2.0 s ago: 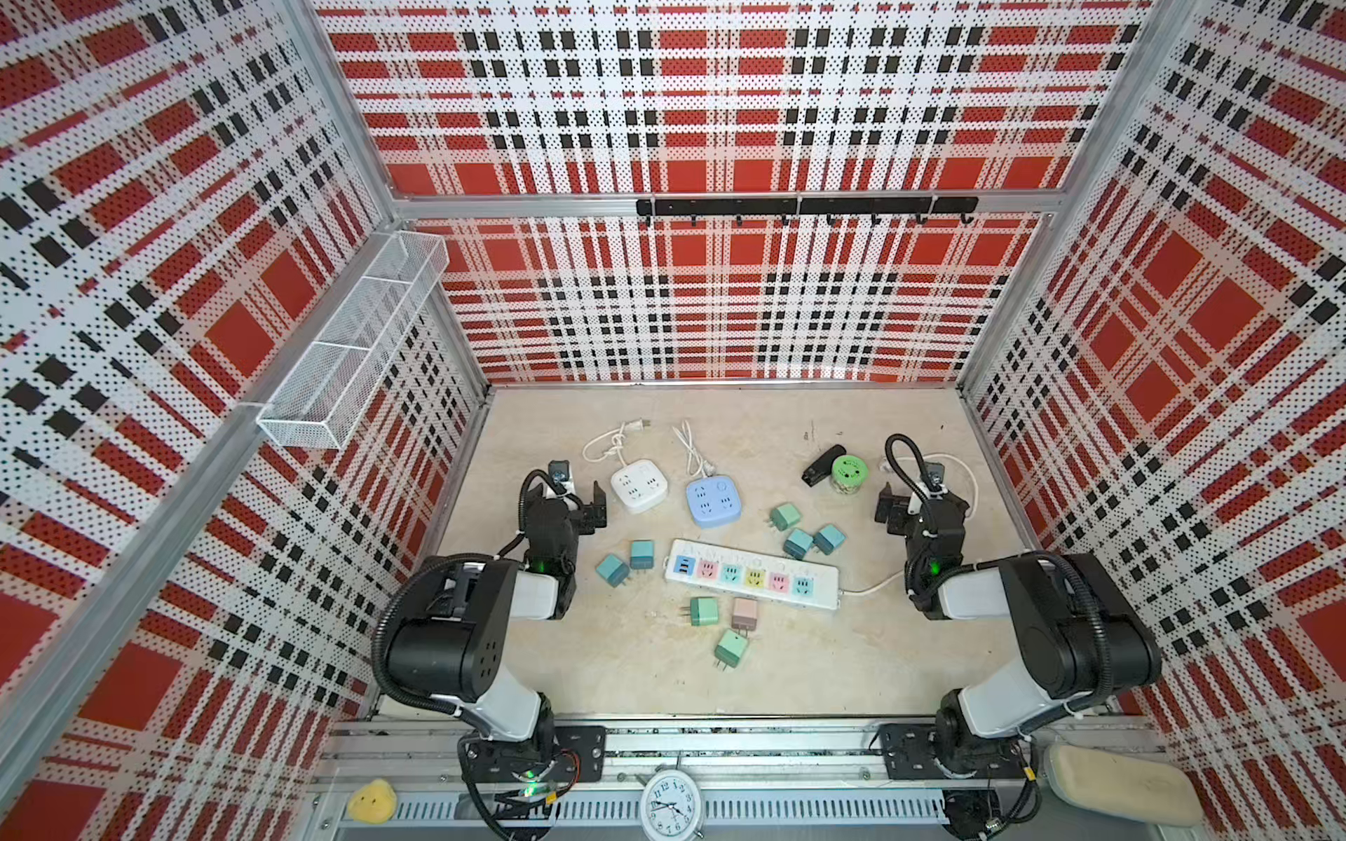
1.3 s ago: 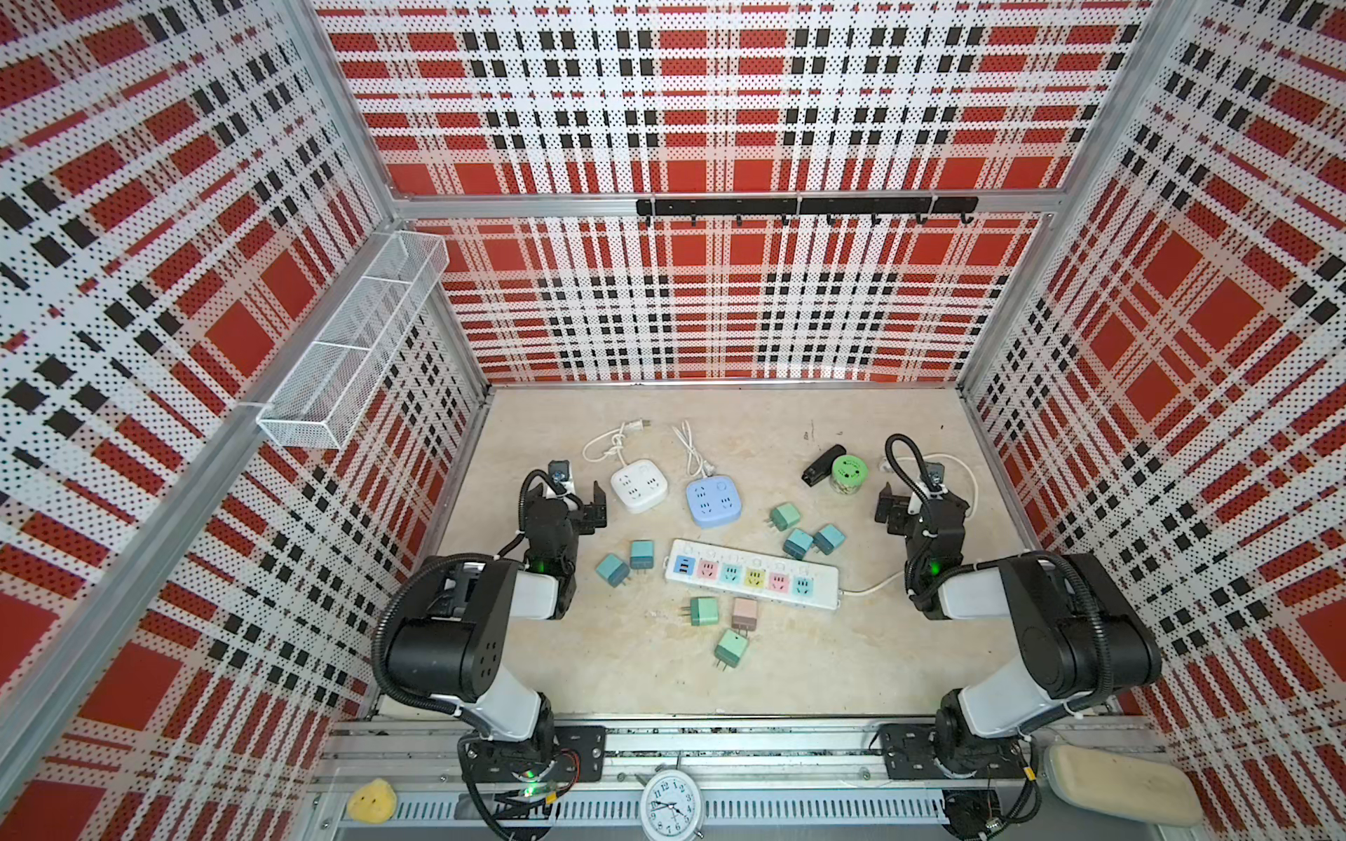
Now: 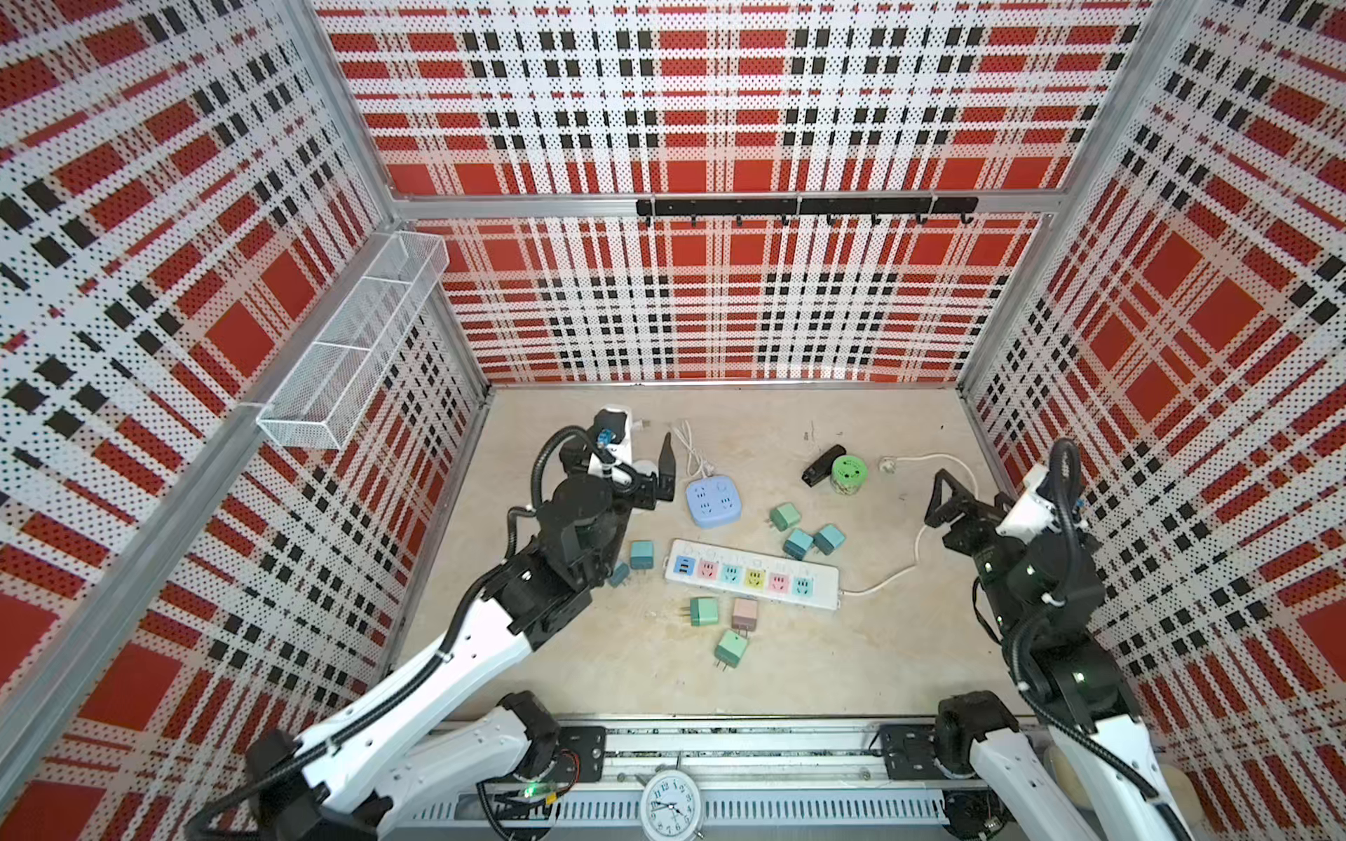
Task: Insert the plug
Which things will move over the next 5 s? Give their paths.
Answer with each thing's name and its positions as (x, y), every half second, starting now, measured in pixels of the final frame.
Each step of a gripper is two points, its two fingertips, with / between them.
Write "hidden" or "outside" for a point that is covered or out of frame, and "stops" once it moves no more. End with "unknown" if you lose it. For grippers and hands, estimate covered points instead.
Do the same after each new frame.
teal cube plug: (829, 538) (829, 538) (829, 538) (829, 538) (829, 538) (829, 538) hidden hidden hidden (822, 484) (822, 518)
left gripper: (593, 429)/(669, 431) (545, 494)/(604, 492) (559, 534)/(606, 530) (563, 531)/(609, 526) (566, 531)/(613, 528) (568, 532)/(615, 529) (570, 532)/(616, 528) (572, 532)/(618, 529) (572, 532)/(619, 527) (576, 528)/(624, 524) (598, 527)/(647, 529)
right gripper: (938, 471)/(1005, 492) (867, 505)/(913, 511) (841, 513)/(852, 547) (825, 504)/(834, 540) (818, 514)/(833, 547) (820, 525)/(832, 555) (826, 529)/(831, 555) (825, 530)/(829, 557) (825, 526)/(831, 549) (812, 496)/(834, 489) (809, 525)/(835, 510)

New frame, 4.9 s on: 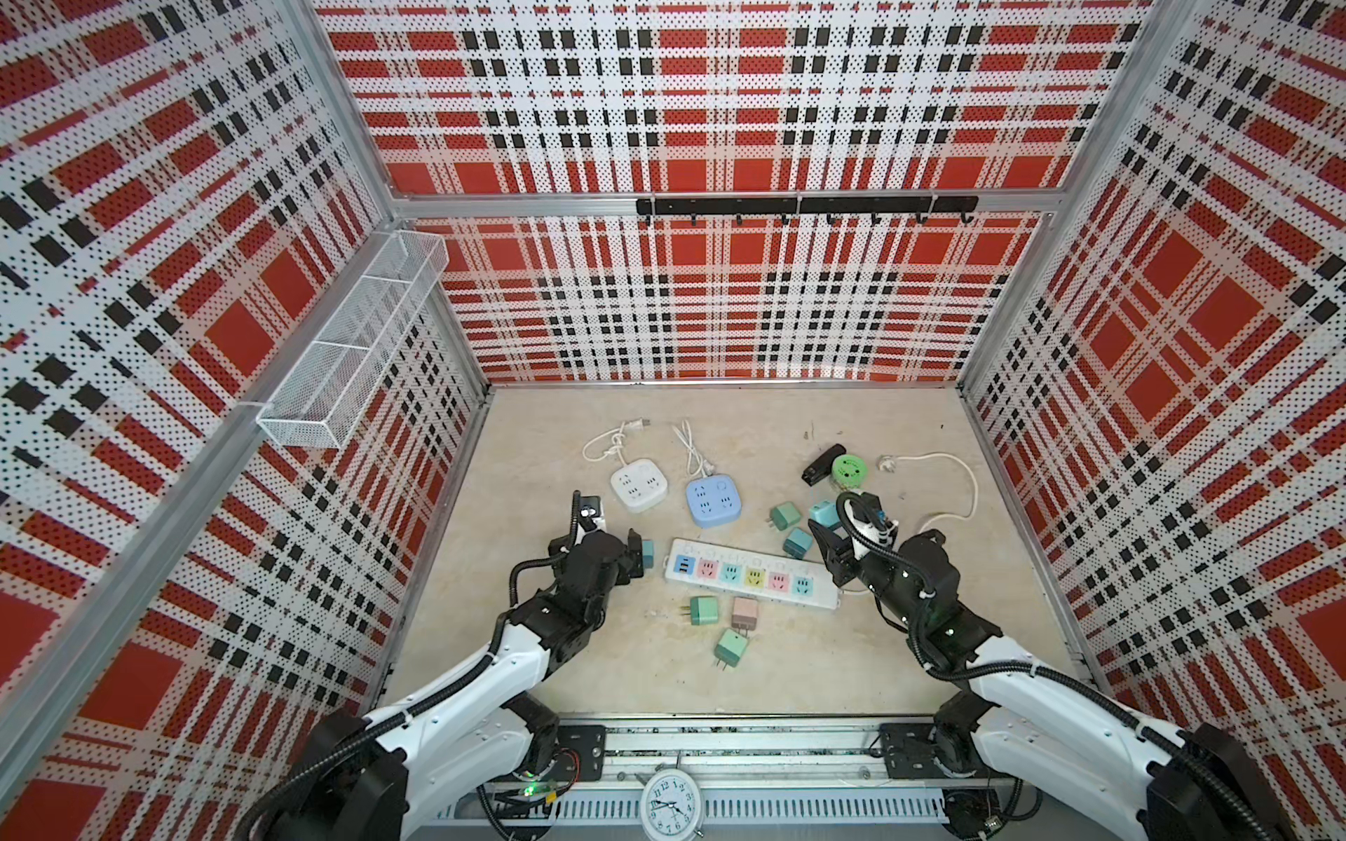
teal cube plug: (824, 517) (811, 522) (803, 532) (801, 540) (799, 547) (800, 548) (801, 549) (730, 505) (693, 500) (668, 500) (728, 540)
left gripper: (585, 530)/(633, 528) (649, 518)/(701, 533) (713, 519)/(763, 549) (749, 528)/(784, 566) (770, 526)/(799, 568) (785, 532)/(804, 563) (795, 536)/(808, 559) (755, 515)/(773, 533) (681, 495)/(707, 503) (656, 497)/(682, 501) (727, 534)/(743, 554)
right gripper: (812, 524)/(837, 509) (800, 533)/(825, 514) (793, 545)/(818, 521) (791, 553)/(814, 530) (791, 559)/(810, 534) (792, 561)/(810, 537) (790, 566)/(810, 534) (782, 570)/(815, 520) (764, 533)/(805, 485) (768, 523)/(795, 481) (844, 508)/(865, 530)

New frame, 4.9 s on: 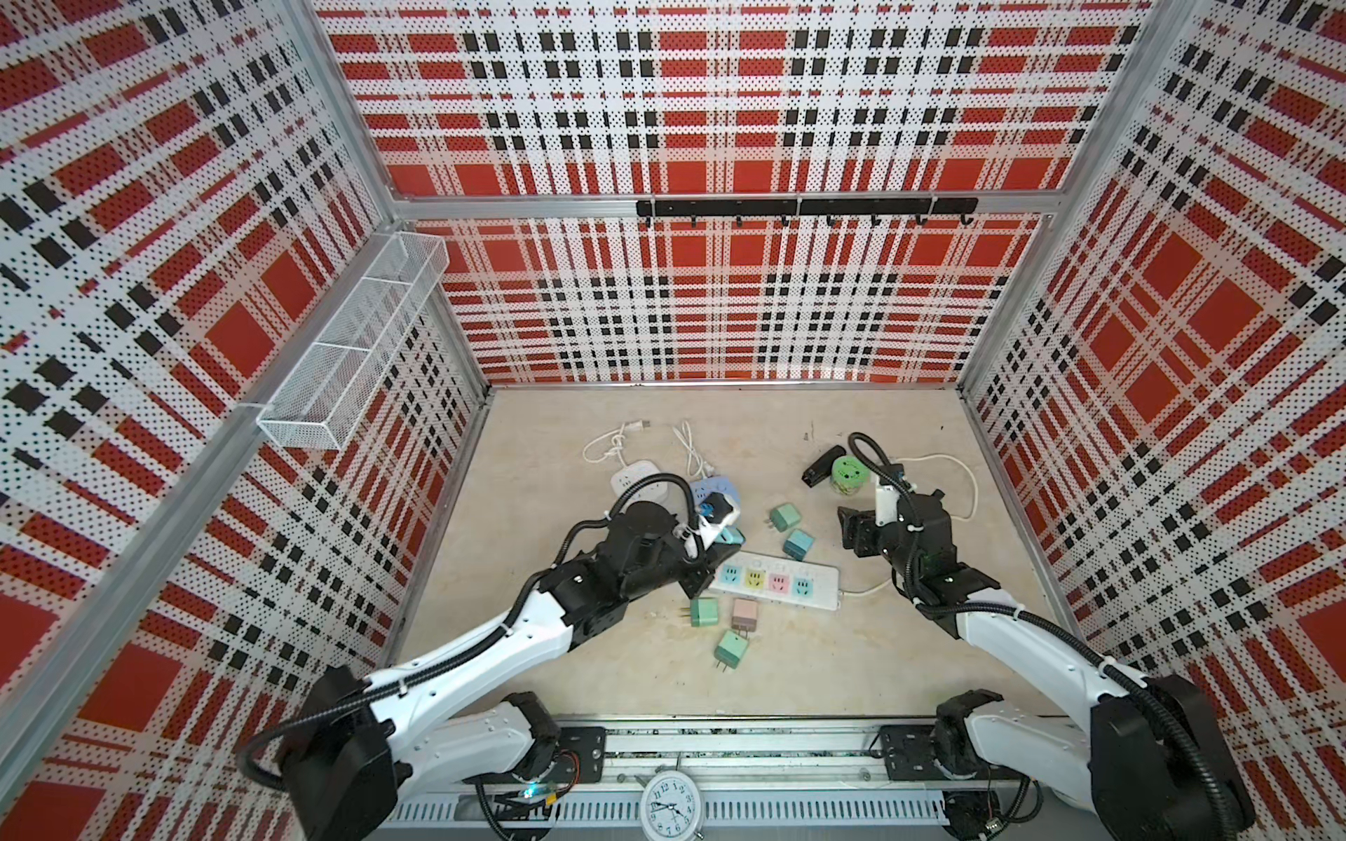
teal cube plug: (728, 540) hidden hidden hidden hidden hidden (805, 576) stops
left gripper: (719, 530)/(738, 549) (777, 557)/(775, 582) (792, 561)/(788, 584) (800, 564)/(796, 585) (801, 566)/(798, 587) (803, 566)/(800, 587) (805, 566)/(801, 587) (805, 566)/(801, 587) (807, 564)/(803, 586) (809, 562)/(807, 585) (787, 548)/(794, 588)
right gripper: (839, 509)/(860, 530) (871, 505)/(892, 528) stops

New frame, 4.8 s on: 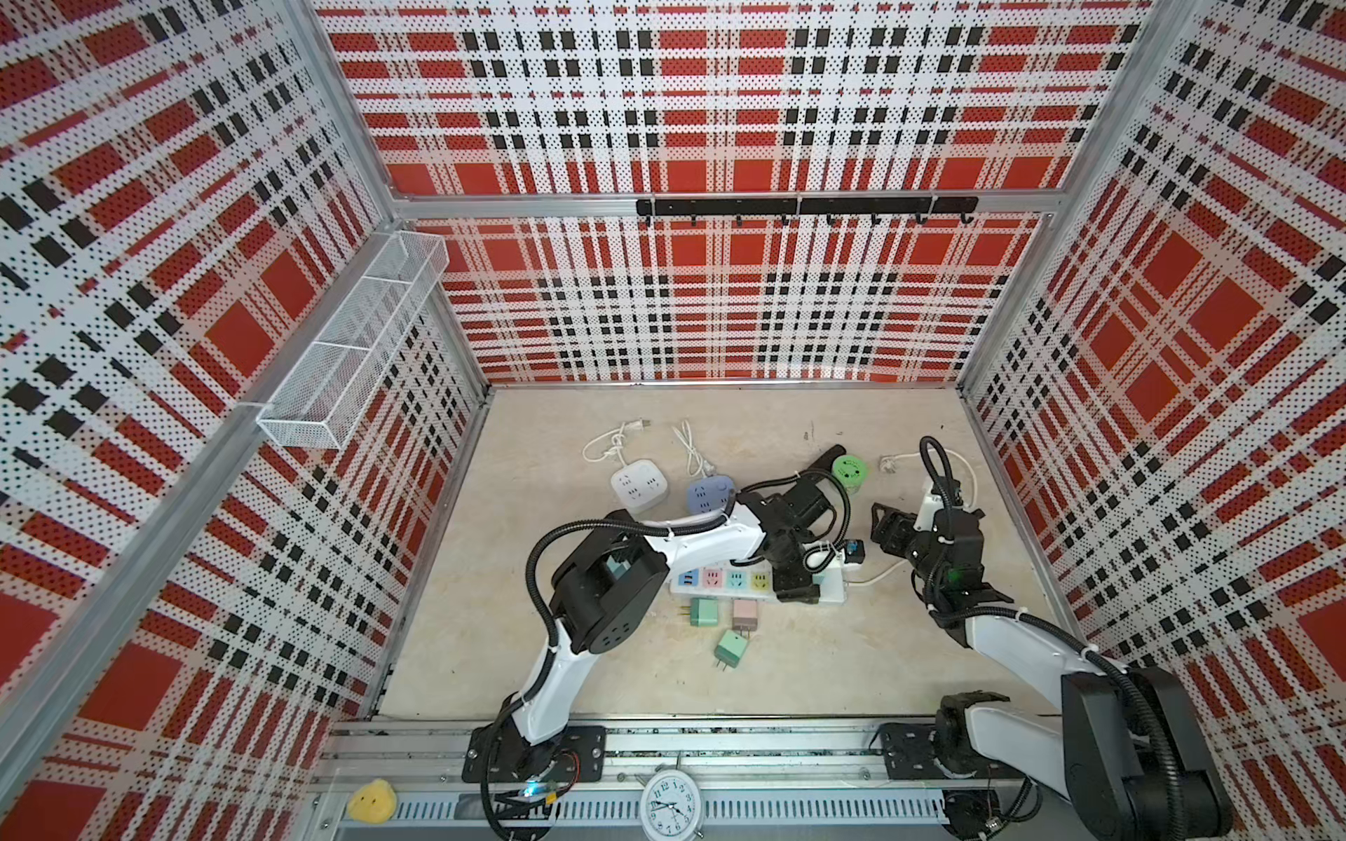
teal cube plug: hidden hidden (797, 542) (797, 542) (797, 542) (797, 542) (795, 542) (780, 542) stops
left gripper: (812, 553)/(812, 599) (736, 537)/(758, 565) (661, 520)/(704, 530) (613, 528)/(659, 533) (583, 532)/(629, 530) stops
right gripper: (873, 502)/(892, 528) (865, 496)/(886, 522) (856, 490)/(879, 516) (836, 500)/(862, 522) (849, 512)/(874, 531) (807, 511)/(814, 543) (787, 510)/(800, 544) (758, 520)/(789, 543) (751, 532)/(781, 546) stops

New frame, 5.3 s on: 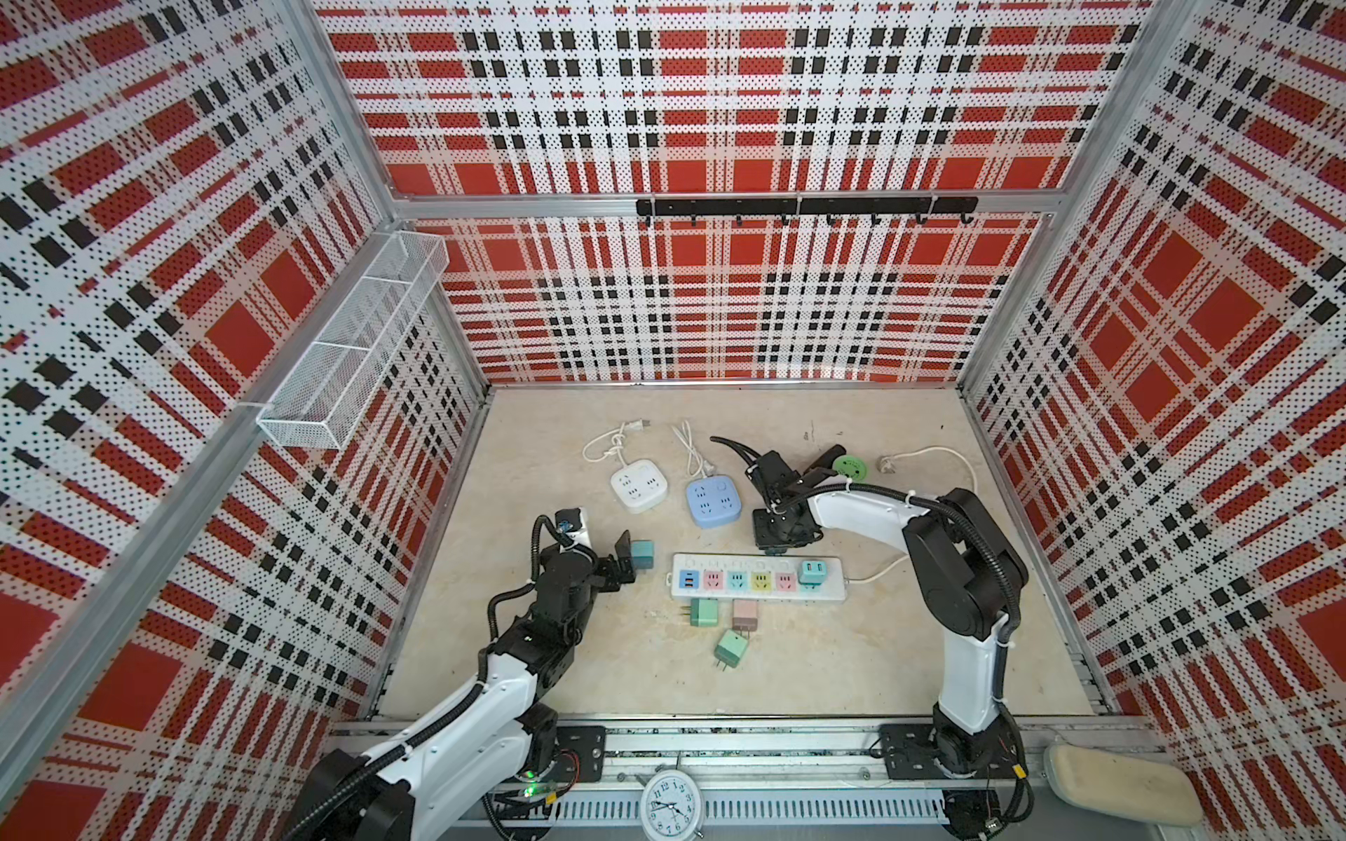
teal cube plug: (772, 542) (762, 544) (755, 548) (756, 559) (757, 570) (757, 581) (754, 587) (752, 583) (713, 540) (694, 536) (732, 572)
left gripper: (581, 532)/(627, 530) (585, 532)/(632, 531) (598, 532)/(643, 535) (631, 534)/(674, 546) (664, 536)/(705, 558) (708, 557)/(738, 593) (739, 573)/(752, 603) (744, 570)/(756, 594) (704, 530)/(719, 551) (683, 528)/(702, 545) (726, 561)/(736, 584)
right gripper: (759, 538)/(784, 547) (752, 547)/(775, 541) (747, 557)/(768, 539) (747, 571)/(769, 549) (747, 585)/(770, 560) (747, 594)/(767, 570) (747, 600)/(764, 575) (737, 613)/(762, 566) (742, 587)/(789, 534) (784, 498)/(835, 492) (824, 505)/(871, 517)

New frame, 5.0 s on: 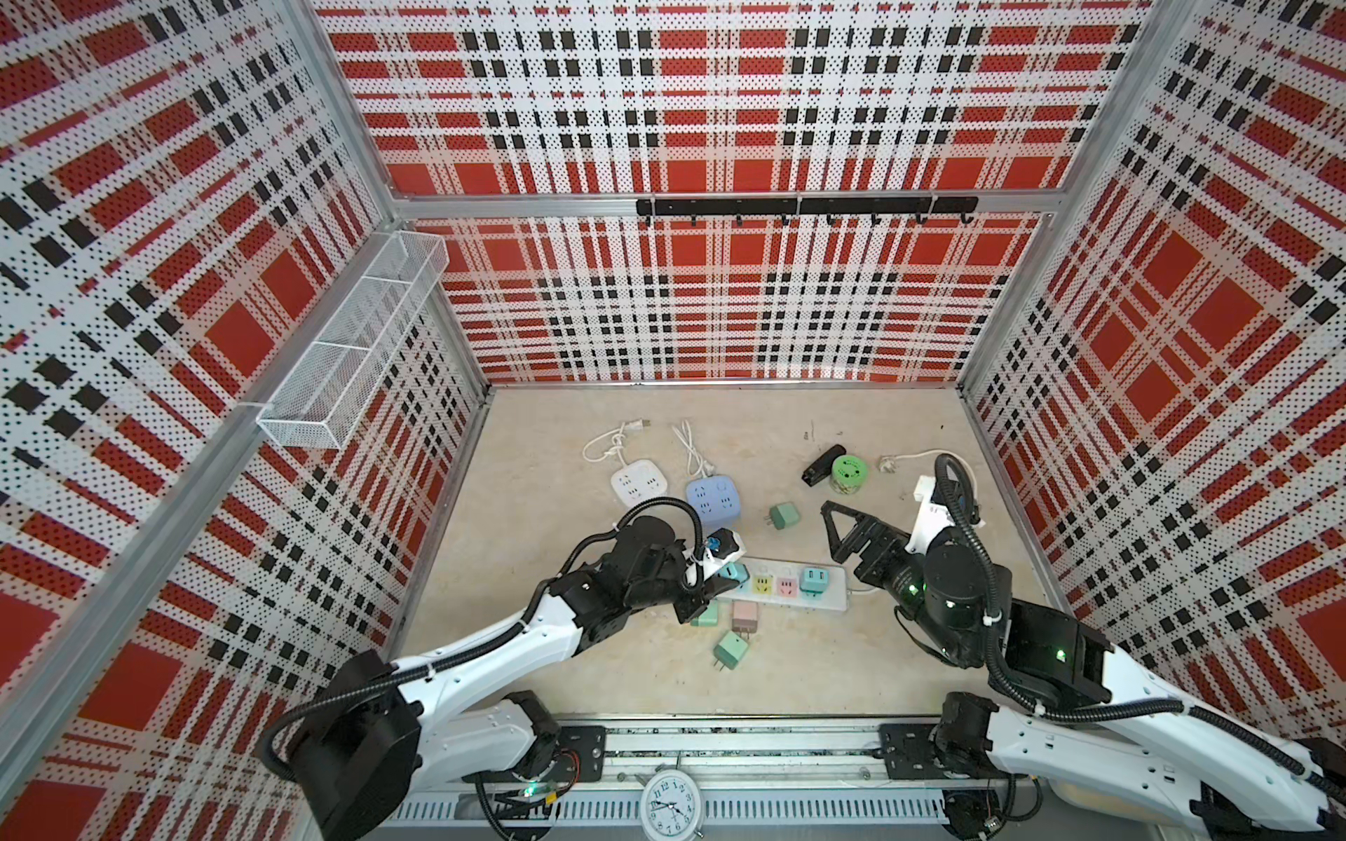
teal cube plug: (732, 572) (759, 576) (778, 581) (781, 581) (780, 576) hidden hidden hidden (784, 576) stops
left gripper: (726, 561)/(736, 584) (756, 564)/(759, 587) (777, 569)/(776, 592) (782, 569)/(779, 591) (782, 565)/(778, 586) (782, 563)/(778, 584) (784, 565)/(780, 586) (784, 566)/(782, 587) (786, 564)/(782, 588) (787, 551)/(784, 590) (683, 511)/(710, 532)
right gripper: (824, 505)/(871, 517) (831, 503)/(876, 516) (844, 510)/(886, 522) (869, 529)/(908, 534) (891, 541)/(930, 536) (904, 542)/(944, 530) (900, 535)/(941, 525) stops

